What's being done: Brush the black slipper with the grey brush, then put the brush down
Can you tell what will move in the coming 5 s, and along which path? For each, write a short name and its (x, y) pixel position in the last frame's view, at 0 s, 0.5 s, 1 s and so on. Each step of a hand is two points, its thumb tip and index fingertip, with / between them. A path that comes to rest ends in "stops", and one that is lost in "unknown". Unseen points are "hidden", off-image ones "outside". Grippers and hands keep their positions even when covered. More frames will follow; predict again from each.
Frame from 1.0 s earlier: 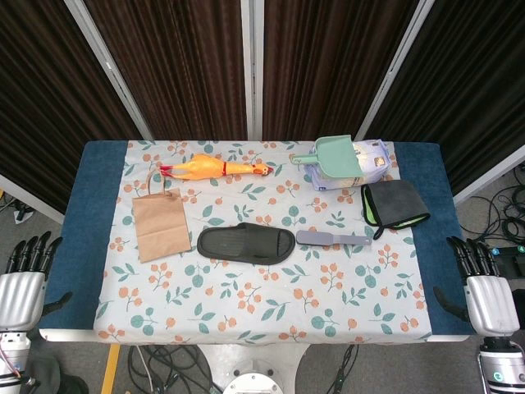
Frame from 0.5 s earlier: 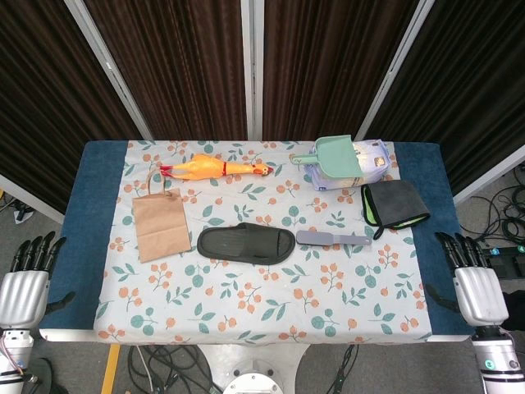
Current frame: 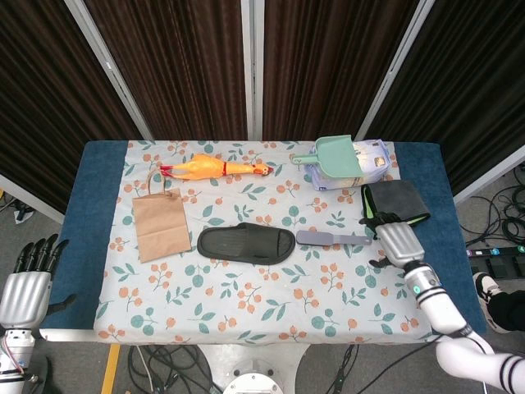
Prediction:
grey brush: (333, 239) (333, 239) (333, 240) (332, 241) (330, 242) (328, 241) (335, 232) (325, 227) (317, 222) (295, 237) (285, 242)
left robot hand: (76, 295)/(68, 240) (76, 295)/(68, 240) (74, 296)/(66, 240) (73, 296)/(65, 240) (73, 295)/(65, 240) (72, 292)/(65, 238) (108, 273)/(107, 218) (180, 258)/(198, 209) (202, 254)/(232, 213) (217, 260)/(236, 223) (219, 259)/(237, 225)
right robot hand: (369, 262)/(359, 222) (351, 256)/(346, 232) (347, 258)/(342, 235) (343, 259)/(340, 237) (336, 258)/(337, 238) (326, 251)/(331, 238) (339, 241)/(340, 230) (331, 235)/(331, 222) (324, 231)/(322, 218) (303, 243)/(299, 232) (295, 249)/(288, 237)

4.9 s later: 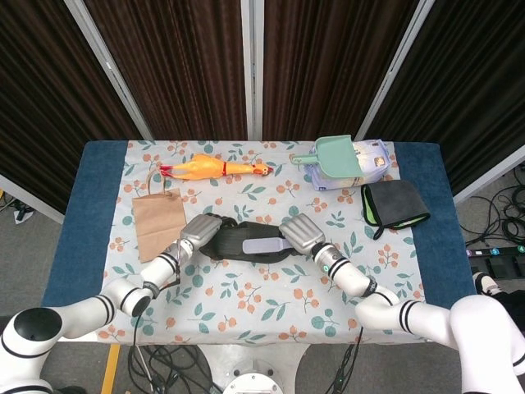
grey brush: (280, 245) (307, 232) (286, 242) (309, 235) (290, 240) (311, 232) (321, 230) (329, 232) (332, 240) stops
left robot hand: (219, 259)/(237, 225) (219, 259)/(237, 225) (221, 260)/(240, 226) (218, 259)/(236, 225) (220, 259)/(238, 225) (218, 259)/(237, 224) (219, 259)/(238, 223) (210, 251)/(225, 209) (167, 230)/(167, 176) (103, 246)/(94, 190) (58, 275)/(41, 218)
right robot hand: (290, 251)/(283, 239) (315, 240)/(309, 227) (295, 249)/(289, 236) (318, 242)/(313, 230) (299, 246)/(293, 234) (320, 239)/(315, 227) (329, 237)/(326, 225) (337, 240)/(334, 227) (339, 246)/(334, 233) (361, 244)/(349, 196) (423, 259)/(427, 213)

